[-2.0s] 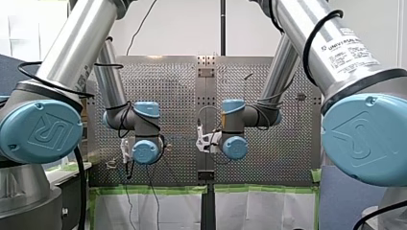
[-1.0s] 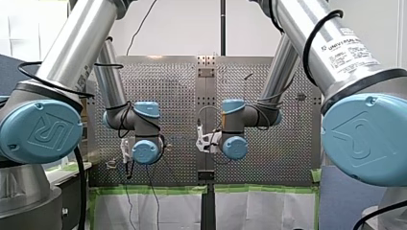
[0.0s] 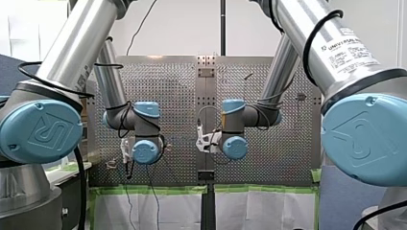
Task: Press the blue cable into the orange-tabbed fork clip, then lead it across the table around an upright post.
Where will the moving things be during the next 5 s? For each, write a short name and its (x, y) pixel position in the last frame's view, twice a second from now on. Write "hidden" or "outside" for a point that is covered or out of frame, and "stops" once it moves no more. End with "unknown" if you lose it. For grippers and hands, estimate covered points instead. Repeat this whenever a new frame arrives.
blue cable: (151, 186) (151, 186) (150, 187) (145, 191) (142, 195) (143, 191) (142, 190) (139, 192) (139, 193) stops
robot's left gripper: (160, 140) (160, 140) (160, 140) (153, 151) (152, 159) (154, 151) (152, 150) (148, 154) (145, 154) (138, 161) (142, 159)
robot's right gripper: (218, 136) (216, 138) (216, 143) (216, 143) (216, 143) (206, 145) (208, 154) (206, 165) (203, 162) (205, 157) (209, 156)

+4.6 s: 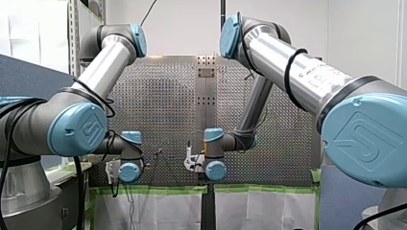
blue cable: (134, 194) (137, 193) (138, 192) (139, 192) (140, 190) (139, 189) (137, 189) (137, 189) (139, 190) (143, 190) (151, 186)
robot's left gripper: (140, 161) (142, 159) (143, 158) (145, 160) (146, 158) (146, 156) (144, 156) (142, 160) (143, 165) (144, 164) (148, 157)
robot's right gripper: (205, 156) (210, 157) (214, 159) (214, 159) (216, 156) (219, 151) (223, 150) stops

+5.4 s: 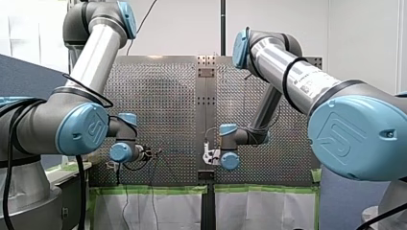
robot's left gripper: (149, 153) (150, 154) (151, 155) (151, 156) (152, 156) (159, 154) (169, 148) (165, 155) stops

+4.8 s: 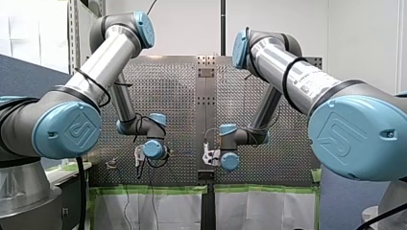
blue cable: (151, 183) (151, 183) (154, 177) (153, 170) (154, 163) (156, 157) (158, 150) (160, 144) (164, 144) (168, 144) (170, 145)
robot's left gripper: (166, 153) (165, 153) (169, 143) (168, 131) (173, 113) (175, 88) (176, 62) (180, 46) (194, 54) (208, 62) (224, 67)
robot's right gripper: (223, 153) (223, 153) (221, 144) (217, 129) (216, 111) (217, 88) (222, 66) (235, 44) (249, 30) (263, 39) (269, 46)

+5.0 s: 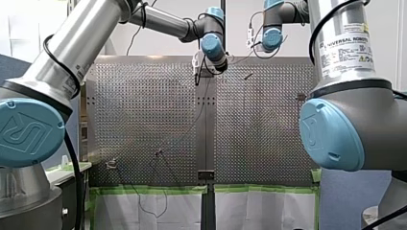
blue cable: (170, 145) (172, 147) (174, 148) (175, 148) (175, 148) (176, 149) (177, 150) (177, 150) (177, 150) (179, 148) (181, 147)
robot's left gripper: (224, 67) (228, 73) (230, 78) (230, 65) (233, 72) (233, 84) (233, 86) (234, 86) (235, 86) (240, 81) (243, 77)
robot's right gripper: (269, 46) (273, 48) (281, 60) (280, 72) (280, 74) (280, 84) (278, 97) (275, 98) (276, 101) (280, 103) (281, 103)

